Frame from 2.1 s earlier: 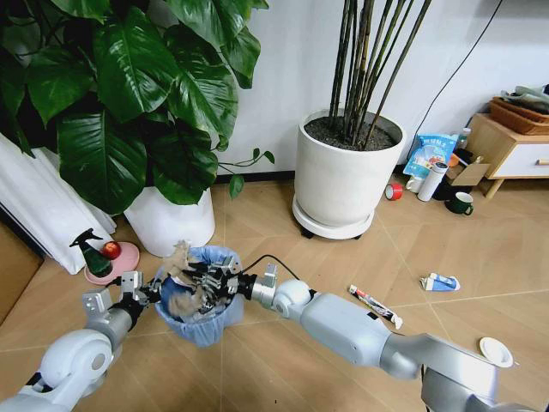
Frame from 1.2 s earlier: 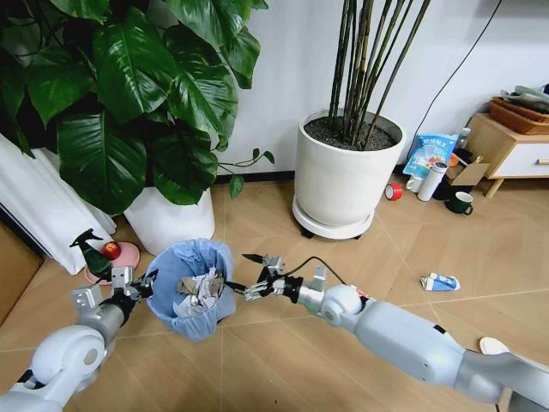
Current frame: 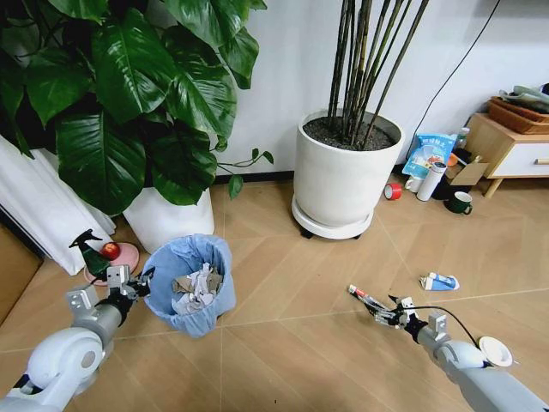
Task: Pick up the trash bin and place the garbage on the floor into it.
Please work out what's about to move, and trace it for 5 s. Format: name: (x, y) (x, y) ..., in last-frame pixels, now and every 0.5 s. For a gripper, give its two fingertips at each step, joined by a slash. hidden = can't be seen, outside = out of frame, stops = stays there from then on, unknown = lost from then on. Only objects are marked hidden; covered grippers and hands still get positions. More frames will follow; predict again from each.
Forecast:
red and white toothpaste box: (375, 306) (375, 306) (375, 305) (351, 282) (297, 251) (249, 260) (202, 269) (180, 273) stops
white round plastic lid: (496, 352) (496, 352) (496, 352) (496, 352) (496, 352) (496, 352) (496, 352) (496, 352) (496, 352) (468, 353) (440, 354)
blue and white carton: (440, 282) (440, 282) (440, 282) (440, 282) (440, 282) (440, 282) (440, 282) (440, 282) (440, 282) (417, 283) (393, 284)
robot's right gripper: (386, 296)/(367, 304) (385, 301)/(369, 307) (380, 305)/(375, 307) (372, 301)/(372, 301) (271, 230)/(271, 231) (188, 240)/(188, 241) (192, 244)/(185, 255) (262, 221)/(245, 237) (373, 264)/(349, 270) (406, 306)/(379, 308) (413, 323)/(386, 325)

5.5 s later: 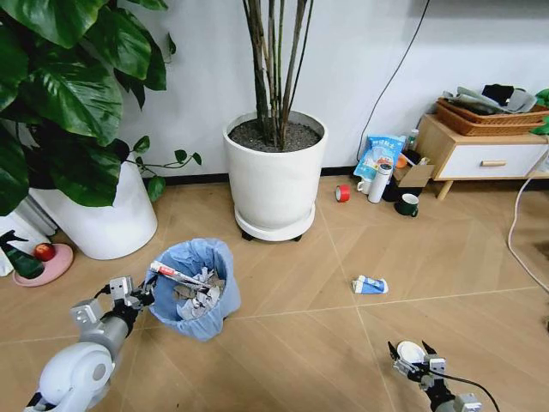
trash bin with blue liner: (193, 289) (191, 288) (188, 288) (187, 287) (191, 288) (198, 291) (202, 292) (208, 285) (217, 274) (219, 267) (214, 266)
crumpled brown paper: (196, 290) (194, 290) (191, 288) (190, 288) (193, 290) (200, 292) (204, 293) (210, 287) (218, 278) (220, 272) (214, 270)
red and white toothpaste box: (180, 277) (178, 276) (175, 276) (174, 276) (178, 276) (186, 278) (192, 278) (199, 271) (208, 261) (210, 254) (205, 254)
white round plastic lid: (412, 354) (416, 355) (416, 355) (418, 355) (411, 337) (398, 306) (302, 241) (252, 232) (232, 240) (229, 253) (231, 262)
robot's left gripper: (155, 278)/(155, 278) (153, 277)/(153, 277) (151, 277)/(151, 277) (149, 277)/(149, 277) (150, 277)/(150, 277) (164, 277)/(164, 277) (167, 275)/(167, 275) (178, 260)/(178, 260) (190, 252)/(190, 252) (189, 250)/(189, 250) (183, 249)/(183, 249)
robot's right gripper: (419, 342)/(390, 344) (419, 354)/(391, 354) (416, 355)/(397, 355) (408, 357)/(404, 357) (409, 357)/(408, 357) (379, 299)/(379, 299) (286, 240)/(286, 240) (243, 241)/(243, 241) (218, 245)/(218, 245) (236, 246)/(230, 255) (265, 234)/(251, 252)

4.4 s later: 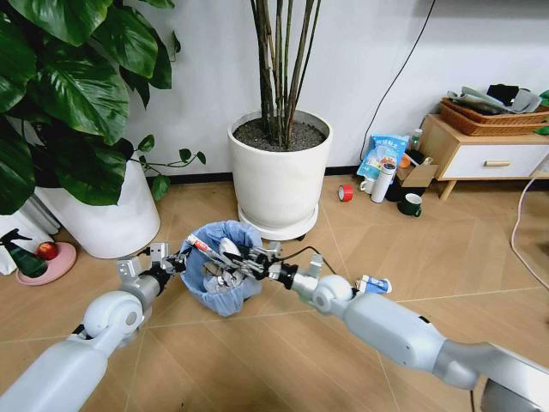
trash bin with blue liner: (220, 267) (214, 266) (211, 266) (207, 265) (207, 263) stops
crumpled brown paper: (221, 272) (214, 270) (211, 270) (207, 268) stops
red and white toothpaste box: (211, 254) (206, 254) (202, 254) (199, 253) stops
white round plastic lid: (229, 251) (230, 263) (235, 261) (232, 260) stops
blue and white carton: (373, 285) (373, 285) (373, 285) (373, 285) (373, 286) (372, 287) (372, 288) (359, 266) (312, 217) (230, 217) (202, 246)
robot's left gripper: (190, 250)/(190, 250) (184, 248)/(185, 248) (179, 249)/(179, 249) (174, 248)/(174, 248) stops
robot's right gripper: (230, 247)/(226, 254) (255, 238)/(242, 256) (341, 246)/(324, 259) (378, 270)/(362, 284) (384, 275)/(369, 290) (379, 279)/(367, 290) (375, 285)/(371, 288) (373, 284)/(373, 284) (324, 222)/(324, 222) (205, 205)/(205, 205) (208, 224)/(204, 232)

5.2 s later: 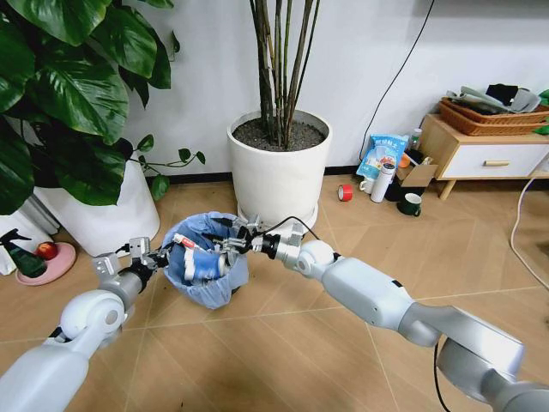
trash bin with blue liner: (205, 260) (189, 272) (177, 276) (157, 285) (153, 286) (152, 284) (148, 282) (147, 279) (144, 277) (142, 274) (141, 273)
crumpled brown paper: (205, 264) (189, 274) (175, 279) (155, 291) (150, 292) (149, 290) (146, 288) (144, 286) (142, 283) (139, 281) (138, 279)
red and white toothpaste box: (199, 251) (183, 263) (169, 267) (147, 278) (142, 279) (142, 278) (139, 275) (138, 273) (136, 270) (133, 268) (131, 267)
white round plastic lid: (230, 256) (216, 266) (204, 270) (184, 279) (180, 279) (179, 278) (177, 275) (175, 272) (174, 269) (172, 267) (171, 265)
blue and white carton: (205, 265) (189, 286) (177, 292) (157, 304) (153, 305) (153, 303) (149, 301) (148, 298) (146, 295) (143, 293) (142, 291)
robot's left gripper: (172, 245)/(172, 245) (156, 259)/(156, 259) (140, 260)/(140, 260) (116, 277)/(116, 277) (108, 279)/(108, 279) (113, 276)/(114, 276) (109, 274)/(109, 274) (109, 273)/(109, 273) (107, 270)/(107, 270) (103, 268)/(103, 268) (100, 266)/(101, 266)
robot's right gripper: (212, 222)/(206, 234) (337, 192)/(315, 200) (441, 239)/(414, 238) (446, 251)/(417, 251) (454, 256)/(424, 255) (450, 258)/(420, 257) (450, 257)/(420, 256) (450, 257)/(420, 256) (449, 258)/(419, 257) stops

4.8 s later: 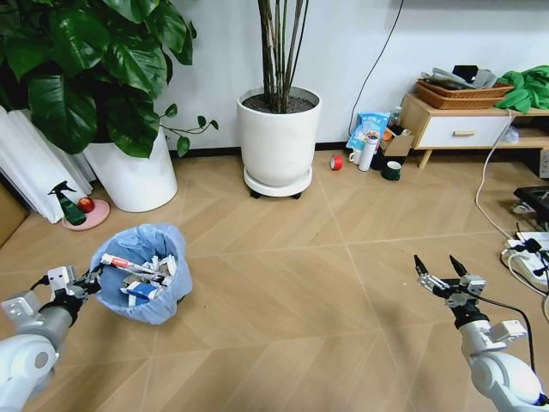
robot's left gripper: (101, 266)/(101, 266) (100, 267)/(100, 267) (101, 266)/(101, 266) (103, 265)/(103, 265) (104, 265)/(104, 265) (104, 263)/(104, 263) (104, 263)/(104, 263) (104, 262)/(104, 262) (107, 269)/(107, 269) (107, 273)/(108, 273) (94, 282)/(108, 276)
robot's right gripper: (447, 256)/(417, 257) (443, 256)/(413, 258) (439, 258)/(410, 260) (437, 257)/(408, 258) (437, 256)/(408, 258) (438, 256)/(409, 258) (439, 256)/(410, 258) (441, 254)/(412, 256) (441, 255)/(412, 259) (446, 258)/(415, 264) (446, 265)/(415, 271)

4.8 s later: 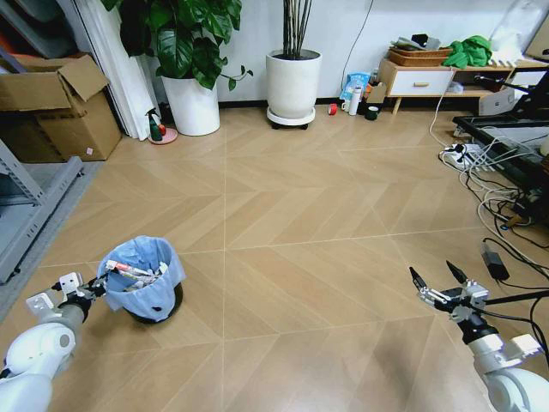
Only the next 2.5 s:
robot's left gripper: (100, 278)/(107, 276) (73, 281)/(100, 272) (97, 252)/(132, 245) (108, 246)/(142, 241) (108, 247)/(142, 242) unknown
robot's right gripper: (445, 263)/(414, 270) (443, 266)/(412, 271) (407, 245)/(379, 243) (376, 216)/(351, 213) (376, 215)/(351, 213) unknown

